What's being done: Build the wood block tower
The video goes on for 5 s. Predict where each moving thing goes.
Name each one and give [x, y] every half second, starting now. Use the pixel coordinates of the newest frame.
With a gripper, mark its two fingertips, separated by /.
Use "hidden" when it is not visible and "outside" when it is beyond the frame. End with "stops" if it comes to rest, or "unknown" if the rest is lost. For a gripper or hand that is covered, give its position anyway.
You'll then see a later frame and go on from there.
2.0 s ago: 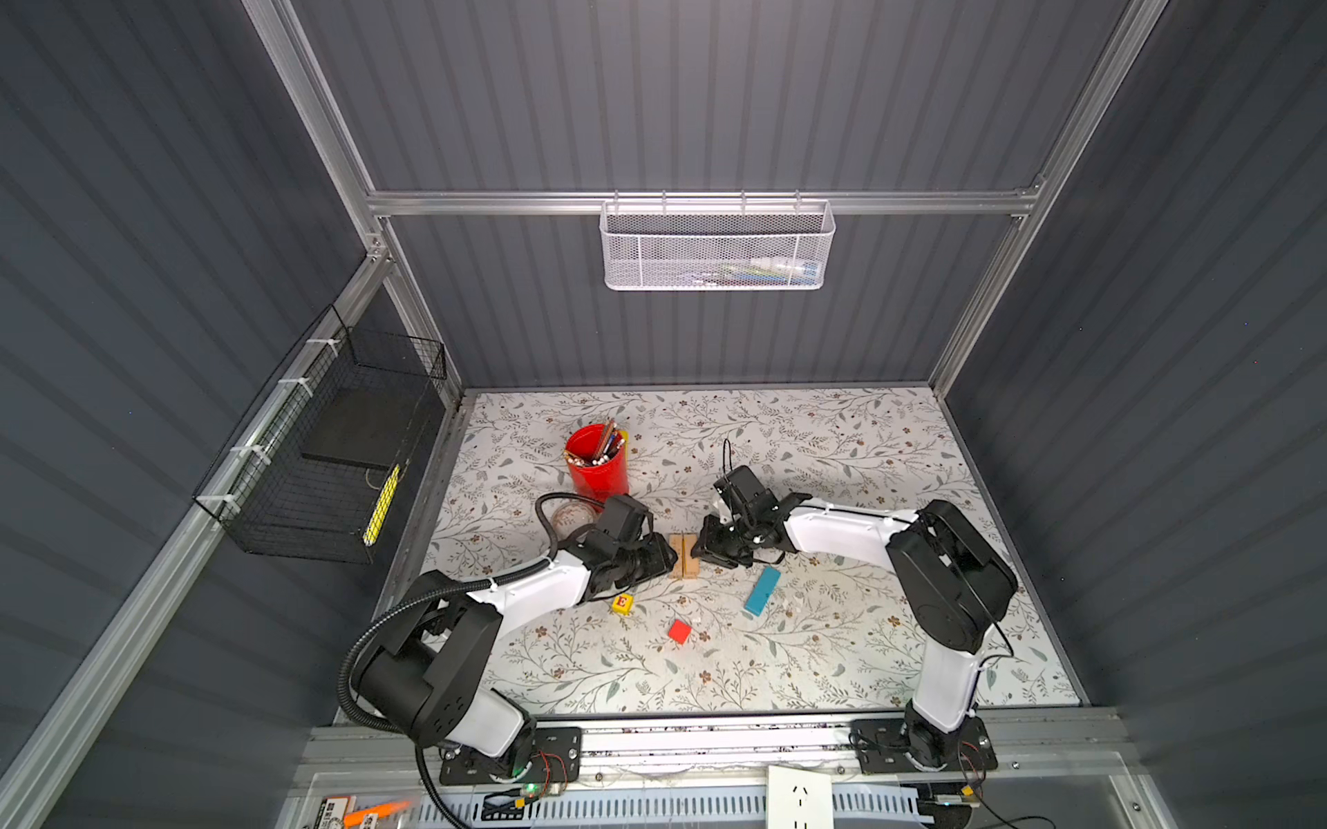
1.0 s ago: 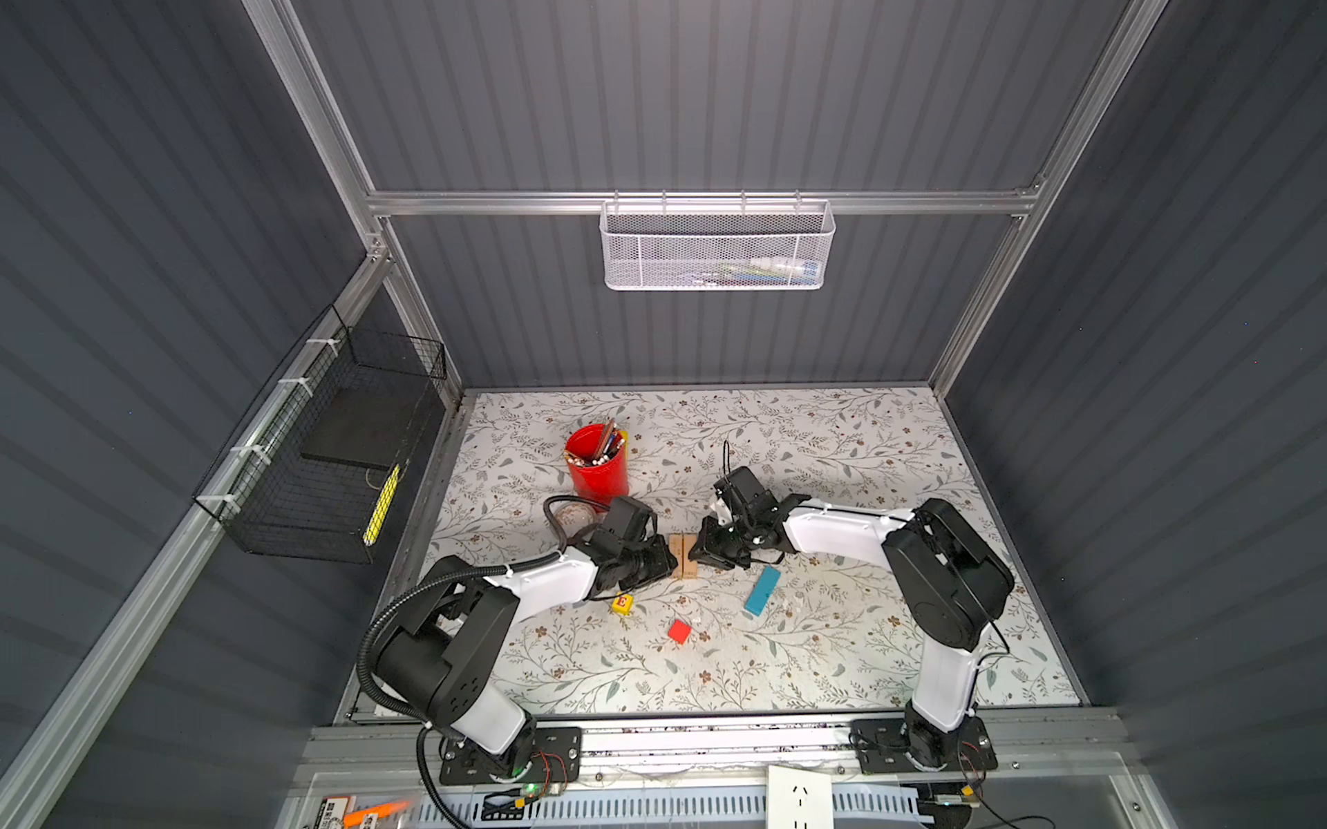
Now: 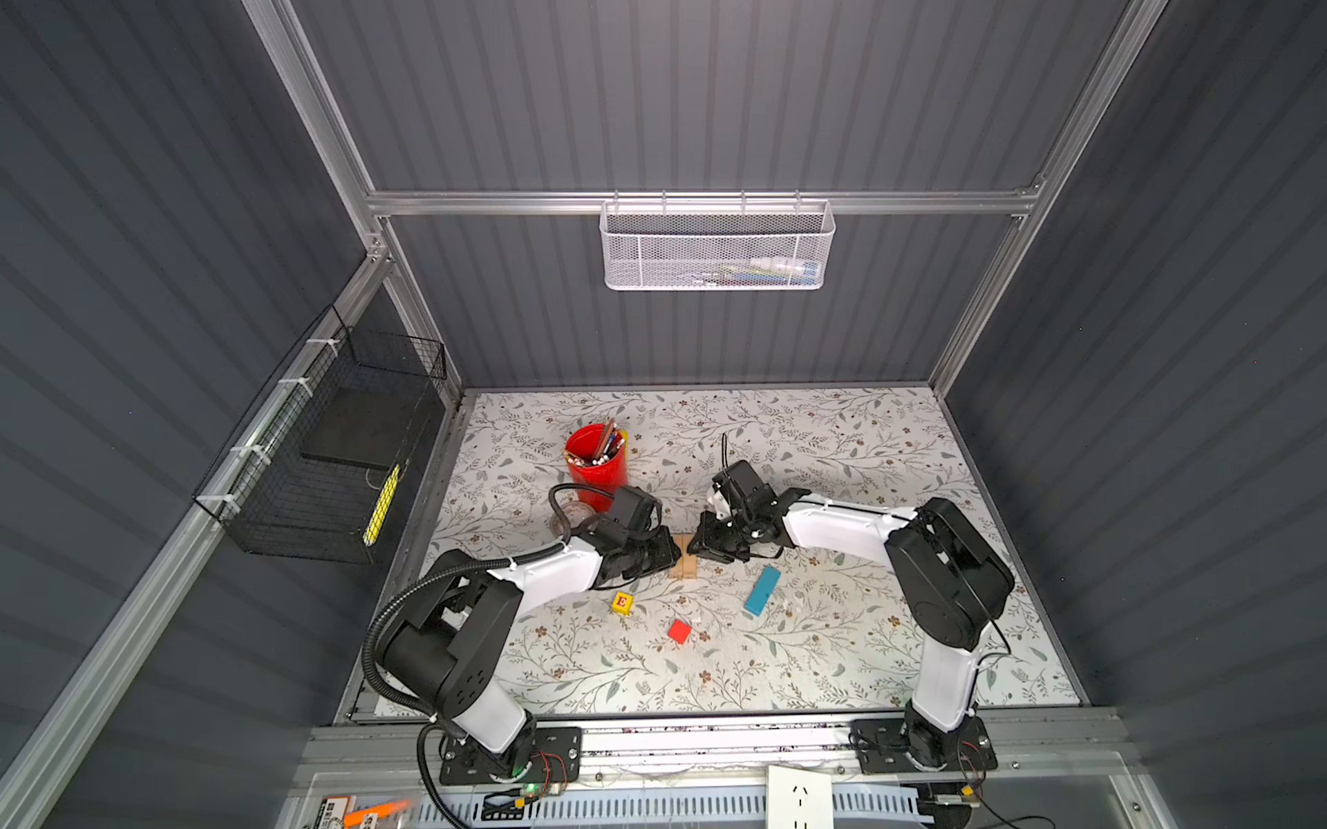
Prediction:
long teal block: [763, 591] [763, 591] [763, 591] [763, 591] [763, 591] [763, 591] [766, 593] [756, 585] [724, 557] [699, 548] [689, 546]
robot's left gripper: [669, 557]/[680, 552] [664, 558]/[679, 553] [647, 548]/[668, 543] [628, 548]/[655, 543] [621, 549]/[650, 544] [615, 549]/[645, 543] [613, 549]/[644, 543] [610, 550]/[641, 545] [591, 561]/[623, 553] [568, 568]/[602, 558] [562, 571]/[596, 560]
robot's right gripper: [687, 550]/[696, 554] [691, 548]/[704, 552] [716, 534]/[741, 535] [729, 527]/[762, 519] [733, 536]/[766, 528] [745, 584]/[785, 580] [757, 599]/[783, 599] [758, 594]/[774, 594] [717, 557]/[734, 557] [680, 544]/[696, 546] [674, 547]/[690, 548]

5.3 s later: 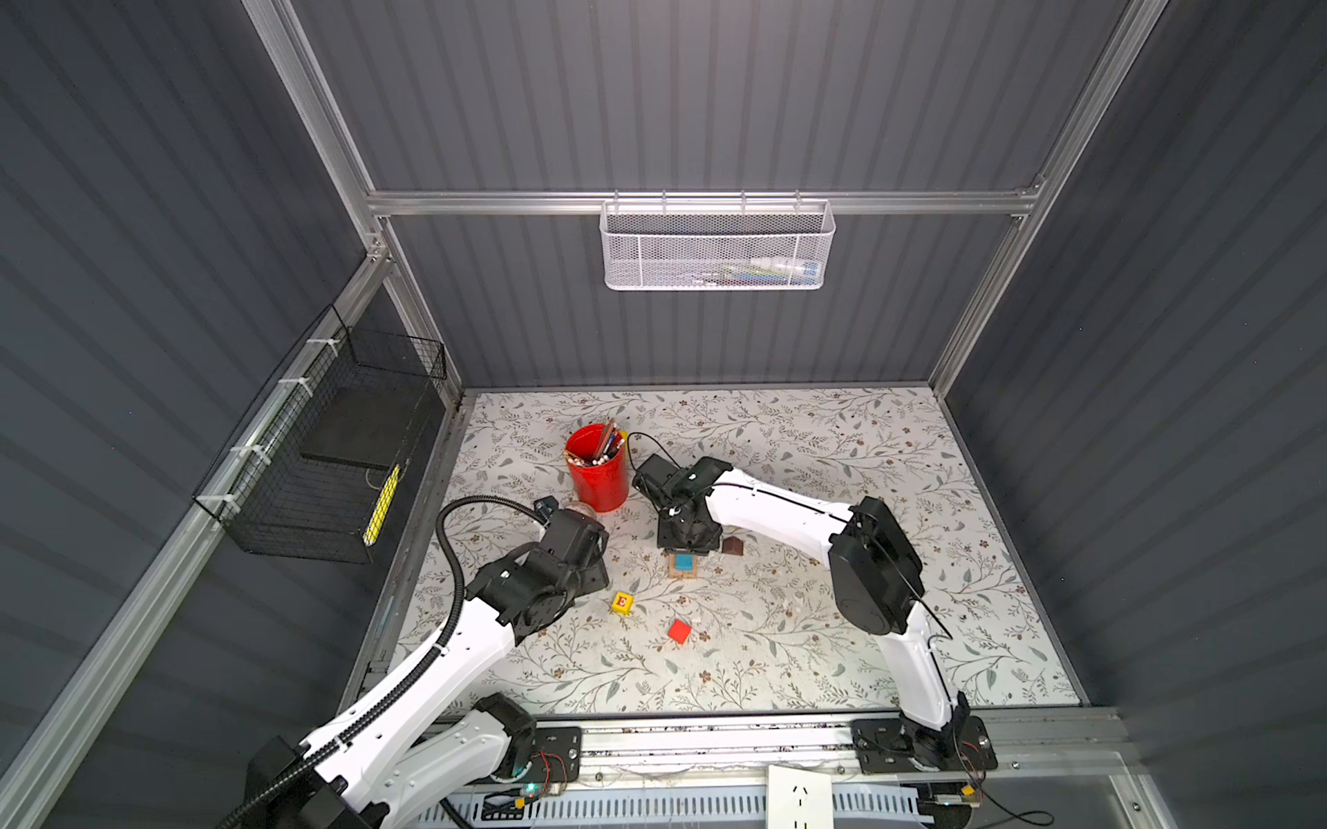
robot's left gripper: [562, 571]/[596, 560] [562, 571]/[597, 561] [562, 571]/[597, 560] [562, 572]/[597, 561] [563, 572]/[598, 561] [563, 571]/[598, 560] [565, 572]/[600, 561] [581, 569]/[617, 558] [602, 561]/[637, 551] [611, 554]/[646, 543] [609, 550]/[645, 539]
robot's right gripper: [675, 549]/[691, 549] [674, 550]/[691, 551] [673, 553]/[693, 554] [672, 550]/[691, 551] [673, 549]/[689, 549] [673, 549]/[690, 549] [671, 544]/[697, 545] [695, 534]/[730, 528] [726, 539]/[759, 525] [725, 529]/[756, 515] [728, 517]/[754, 507]

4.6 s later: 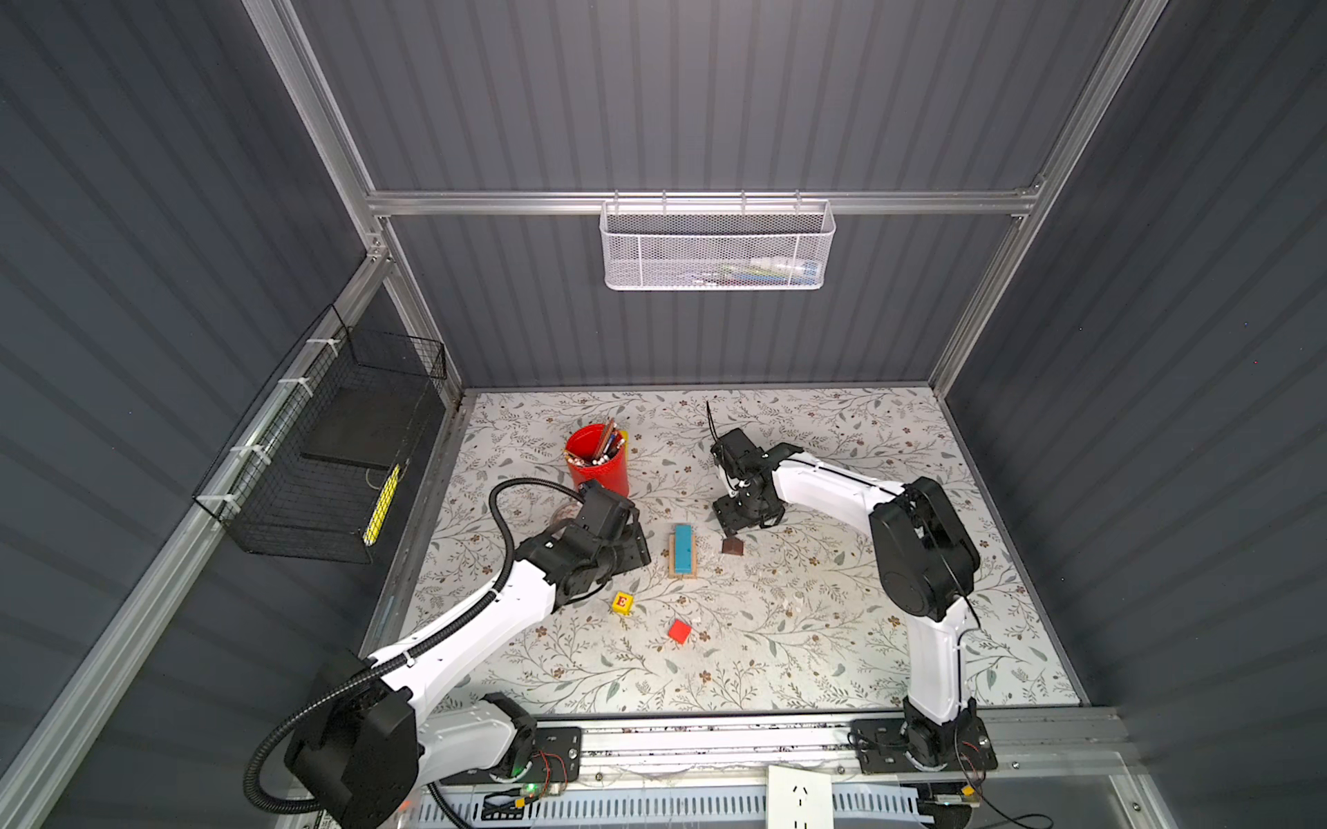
robot's left gripper: [610, 553]/[645, 543] [608, 550]/[644, 539] [608, 545]/[645, 534] [608, 545]/[645, 534] [608, 544]/[645, 533] [601, 545]/[638, 534] [585, 562]/[624, 551] [572, 569]/[612, 557] stops
robot's right gripper: [724, 528]/[754, 515] [731, 514]/[754, 505] [733, 523]/[750, 517] [735, 520]/[751, 514] [737, 515]/[750, 512] [737, 508]/[752, 508] [686, 538]/[702, 539] [675, 543]/[691, 544] stops

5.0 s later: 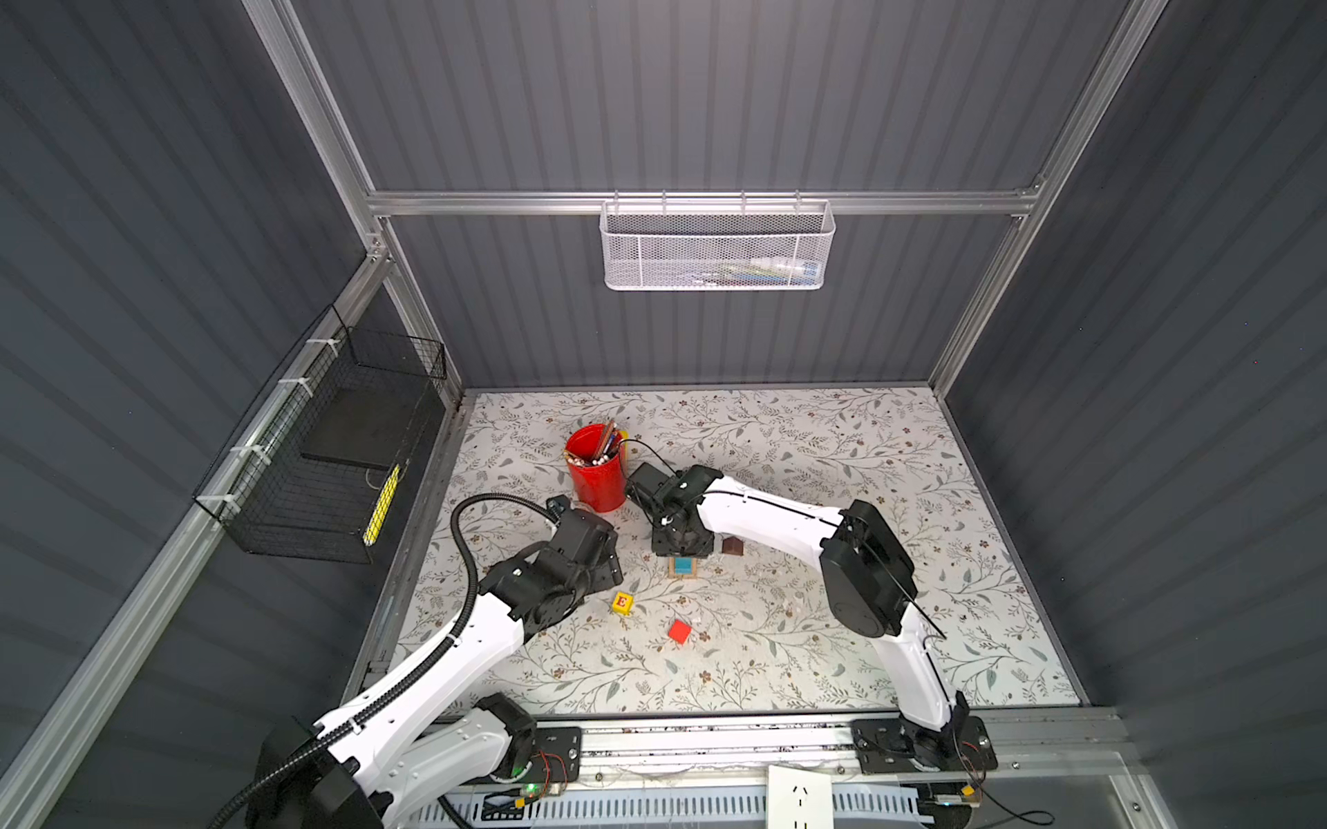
robot's left gripper: [572, 570]/[613, 558] [572, 570]/[613, 558] [573, 574]/[615, 562] [591, 596]/[631, 576] [614, 615]/[645, 592] [617, 613]/[642, 592] [618, 601]/[640, 586] [615, 606]/[637, 594] [622, 601]/[640, 592] [623, 598]/[637, 592] [643, 549]/[658, 546]
robot's right gripper: [668, 548]/[692, 549] [670, 548]/[691, 549] [668, 543]/[699, 545] [686, 542]/[730, 539] [706, 544]/[752, 535] [712, 542]/[756, 535] [717, 541]/[761, 535] [718, 541]/[762, 536] [717, 541]/[761, 536] [718, 541]/[762, 536] [736, 529]/[780, 530]

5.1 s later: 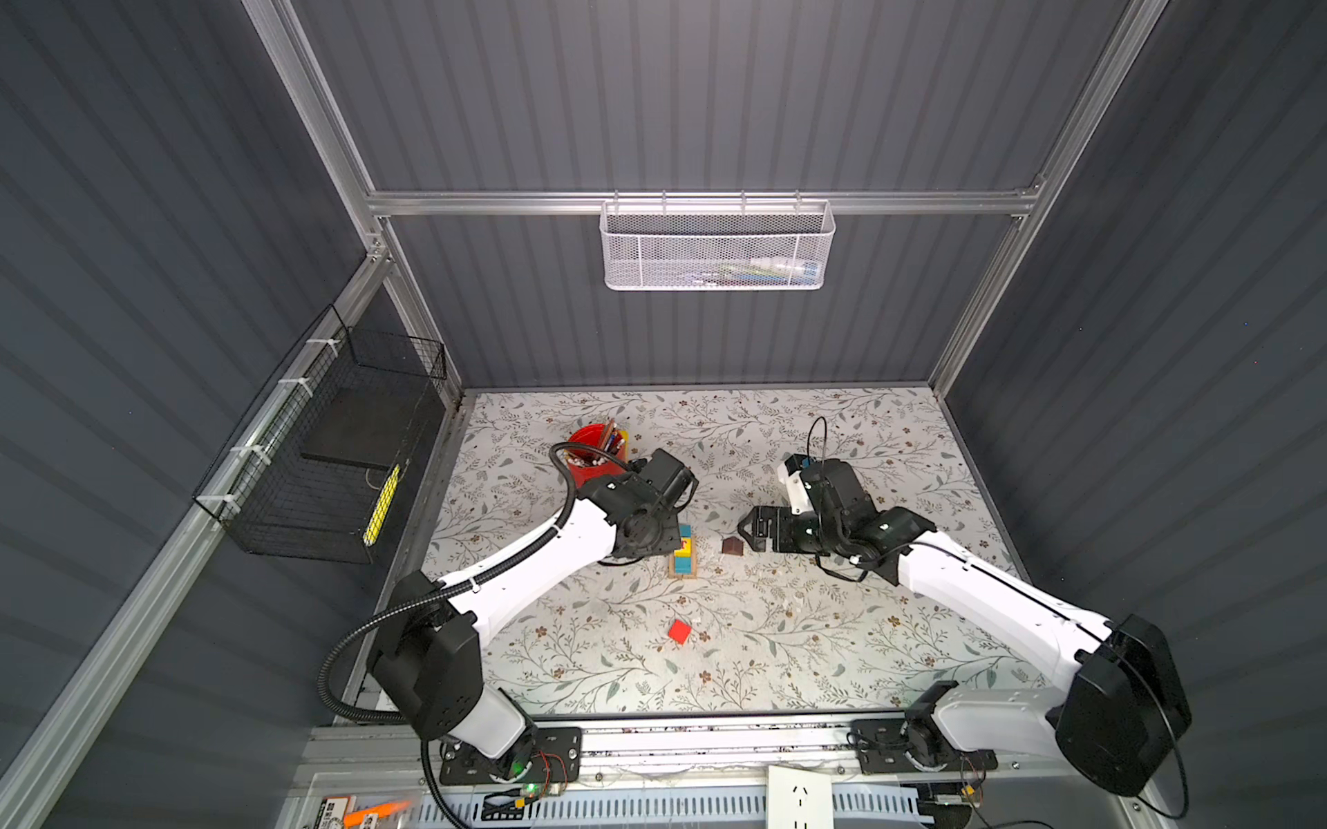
robot's left gripper: [648, 542]/[664, 540] [676, 539]/[690, 540] [676, 542]/[690, 543] [675, 541]/[693, 543] [674, 543]/[699, 545] [675, 548]/[696, 549] [676, 547]/[694, 548] [676, 545]/[692, 546] [671, 544]/[698, 545] [655, 521]/[701, 522] [601, 534]/[659, 532]
robot's right gripper: [739, 528]/[783, 531] [750, 532]/[794, 538] [752, 532]/[795, 539] [753, 532]/[796, 540] [752, 531]/[795, 540] [753, 533]/[795, 542] [755, 532]/[797, 542] [755, 532]/[798, 542] [755, 532]/[797, 542] [754, 535]/[798, 539] [713, 584]/[754, 563]

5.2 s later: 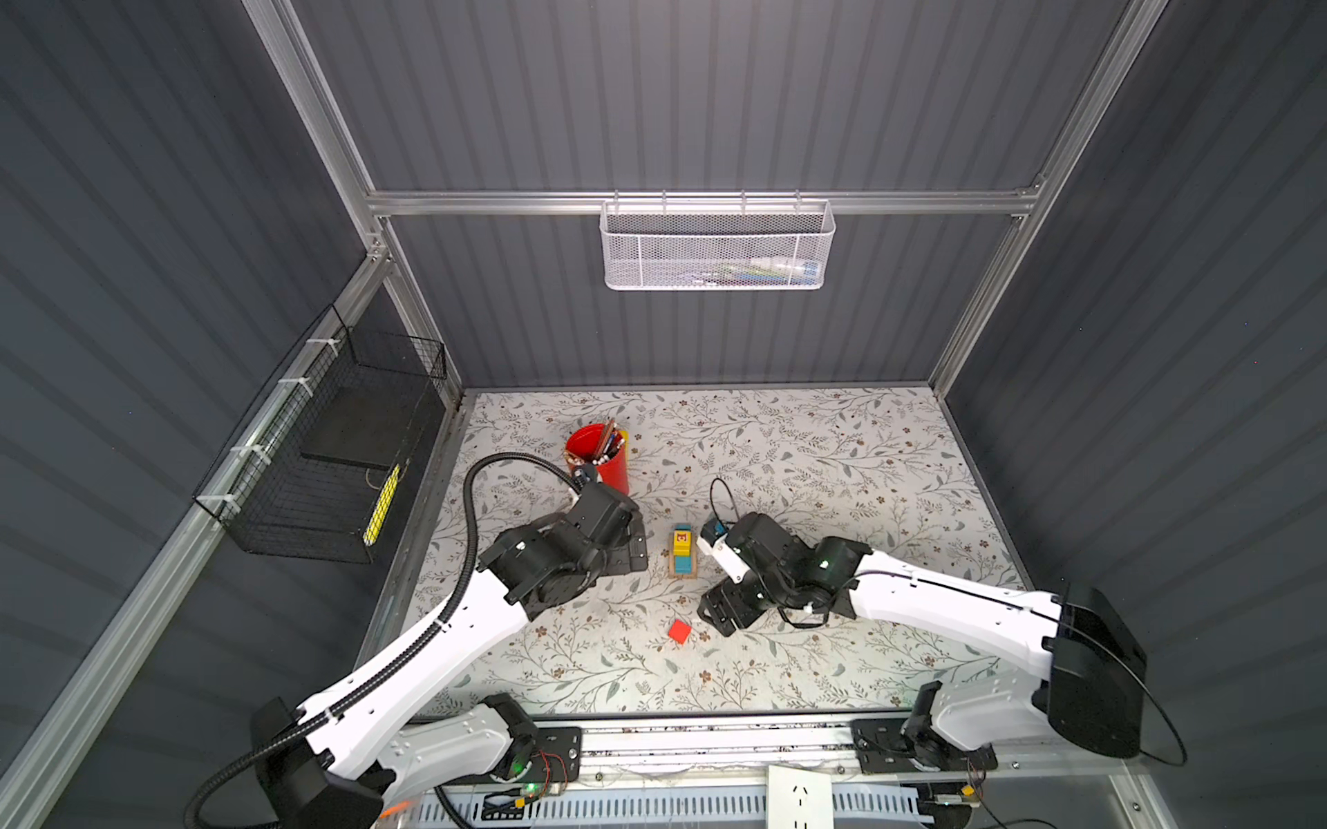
robot's left gripper: [579, 544]/[638, 539] [537, 575]/[598, 561] [525, 584]/[586, 567] [526, 584]/[588, 567] [529, 583]/[590, 567] [530, 574]/[592, 561] [549, 569]/[610, 559] [548, 577]/[607, 564] stops
robot's right gripper: [700, 614]/[734, 587] [674, 642]/[694, 617] [673, 643]/[691, 621] [671, 640]/[685, 622] [671, 626]/[681, 612] [686, 586]/[694, 571] [684, 557]/[687, 541] [686, 548]/[687, 533] stops

